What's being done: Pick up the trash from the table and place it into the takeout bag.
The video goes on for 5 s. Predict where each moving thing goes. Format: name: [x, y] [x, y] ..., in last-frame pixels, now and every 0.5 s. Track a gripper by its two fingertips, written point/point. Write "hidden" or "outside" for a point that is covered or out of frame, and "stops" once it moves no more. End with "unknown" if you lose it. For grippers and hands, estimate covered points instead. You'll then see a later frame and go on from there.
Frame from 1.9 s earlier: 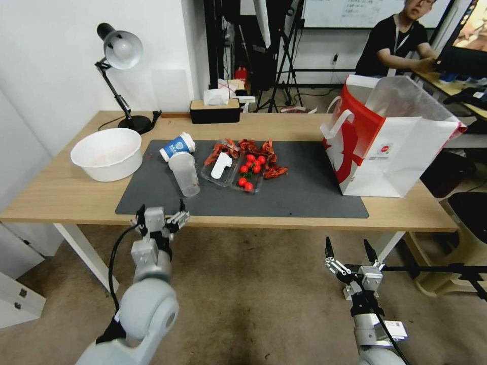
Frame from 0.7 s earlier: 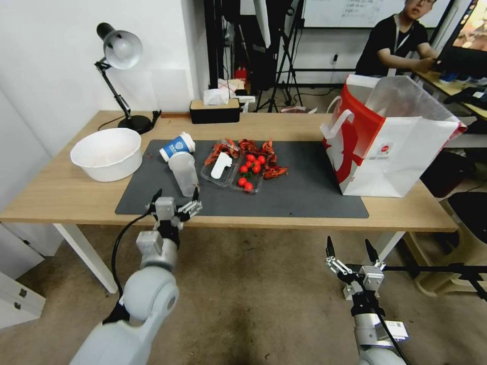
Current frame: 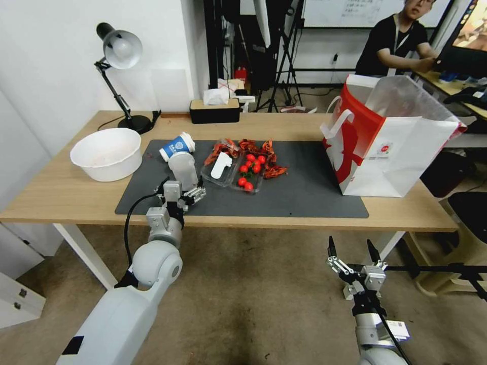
clear plastic cup: [184, 173] [184, 173] [180, 171] [175, 163] [195, 118] [264, 73] [358, 63] [395, 69] [406, 78] hidden hidden
robot's left gripper: [170, 178]/[202, 177] [172, 182]/[203, 180] [170, 184]/[197, 182] [168, 175]/[185, 173] [193, 116]/[211, 119] [264, 70]/[282, 78] [349, 71]/[364, 87] [377, 63]/[382, 86] [389, 69]/[387, 96] [366, 58]/[376, 99] [276, 71]/[308, 86]

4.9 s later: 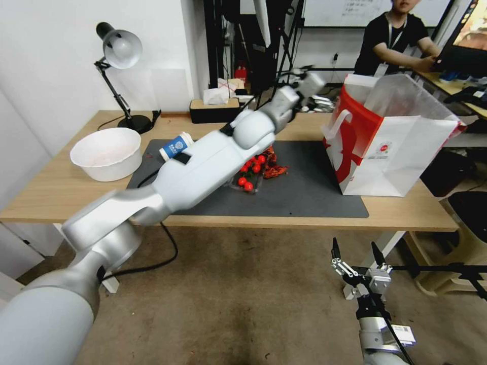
robot's left gripper: [298, 67]/[327, 88] [218, 97]/[250, 100] [163, 136]/[197, 136] [151, 167]/[185, 165] [151, 192]/[186, 191] [155, 210]/[190, 210] [147, 183]/[182, 186] [156, 145]/[187, 153] [169, 128]/[194, 143] [175, 134]/[194, 151] [178, 134]/[195, 151]

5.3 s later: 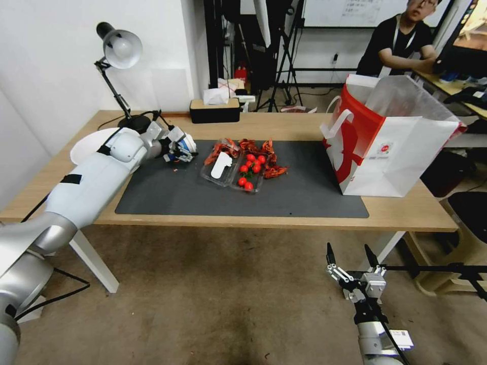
blue and white paper cup: [179, 148] [180, 148] [184, 133] [252, 96] [338, 53] [389, 59] [410, 82] [404, 97] hidden hidden hidden
robot's left gripper: [180, 136]/[198, 153] [184, 137]/[199, 150] [186, 127]/[198, 137] [244, 70]/[259, 79] [362, 33]/[385, 42] [423, 40]/[450, 51] [415, 73]/[440, 86] [403, 70]/[441, 90] [393, 63]/[433, 79] [296, 61]/[333, 69] [206, 108]/[241, 113]

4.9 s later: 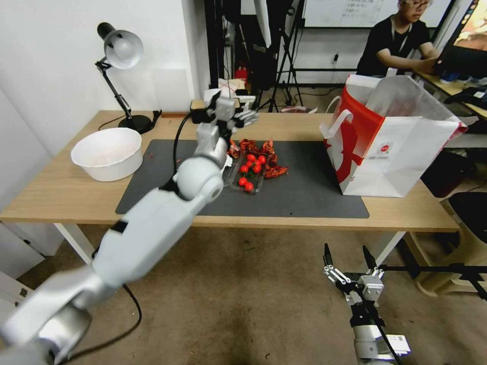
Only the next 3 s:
robot's left gripper: [217, 96]/[252, 101] [170, 144]/[205, 145] [166, 186]/[200, 188] [156, 206]/[191, 208] [150, 216]/[186, 217] [146, 227]/[182, 227] [146, 231]/[183, 230]
robot's right gripper: [364, 246]/[327, 244] [364, 247]/[327, 245] [363, 244]/[326, 243] [364, 235]/[327, 236] [361, 224]/[325, 224] [357, 227]/[322, 226] [356, 229]/[321, 227]

